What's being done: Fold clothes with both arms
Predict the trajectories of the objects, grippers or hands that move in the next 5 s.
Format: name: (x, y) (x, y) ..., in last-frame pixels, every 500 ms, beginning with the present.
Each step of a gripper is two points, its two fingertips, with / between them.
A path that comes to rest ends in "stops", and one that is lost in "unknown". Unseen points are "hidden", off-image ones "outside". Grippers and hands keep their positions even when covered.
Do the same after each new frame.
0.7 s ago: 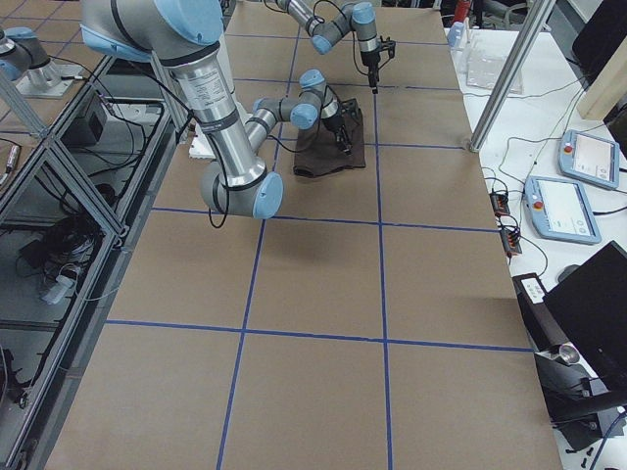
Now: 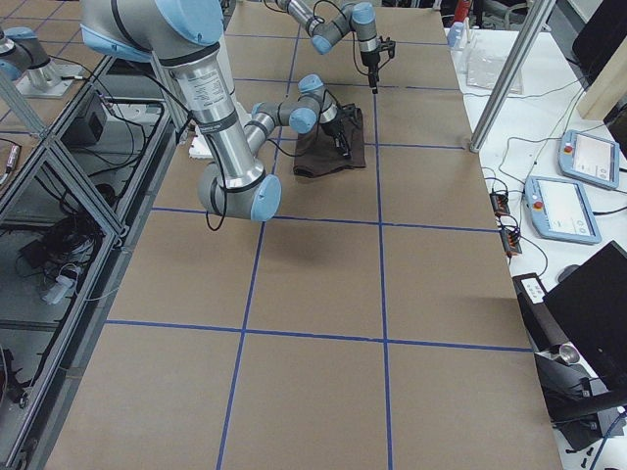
robot's left gripper: (376, 83)/(374, 94) (376, 83)/(374, 94) (376, 84)/(374, 95) (375, 84)/(374, 95) (364, 95)/(364, 106) (355, 105)/(356, 116) (354, 107)/(355, 118) (356, 106)/(357, 118) (361, 99)/(361, 111) (359, 77)/(357, 88) (362, 40)/(357, 51)
robot's right gripper: (348, 151)/(348, 158) (352, 156)/(352, 156) (357, 160)/(357, 161) (361, 156)/(361, 161) (370, 143)/(372, 158) (371, 141)/(374, 157) (371, 142)/(374, 158) (371, 143)/(373, 159) (370, 141)/(372, 157) (371, 151)/(376, 168) (376, 200)/(384, 223)

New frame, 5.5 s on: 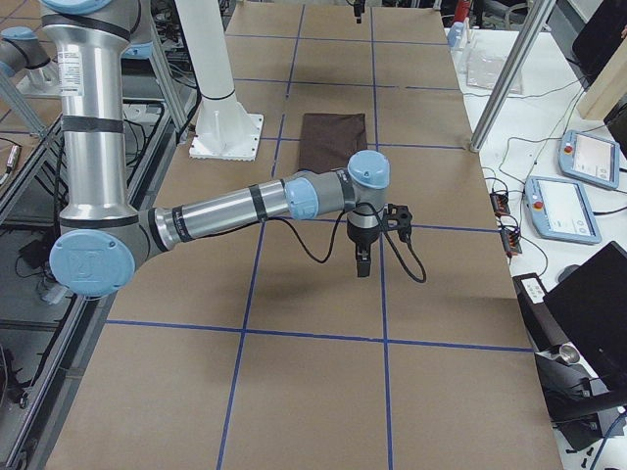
robot's left gripper: (361, 16)/(357, 26) outside/(351, 7) outside/(345, 5) (338, 0)/(338, 6) outside/(338, 6) outside/(338, 3) outside outside stops
robot's right gripper: (360, 245)/(362, 273) (346, 268)/(344, 299) (321, 291)/(319, 323) stops

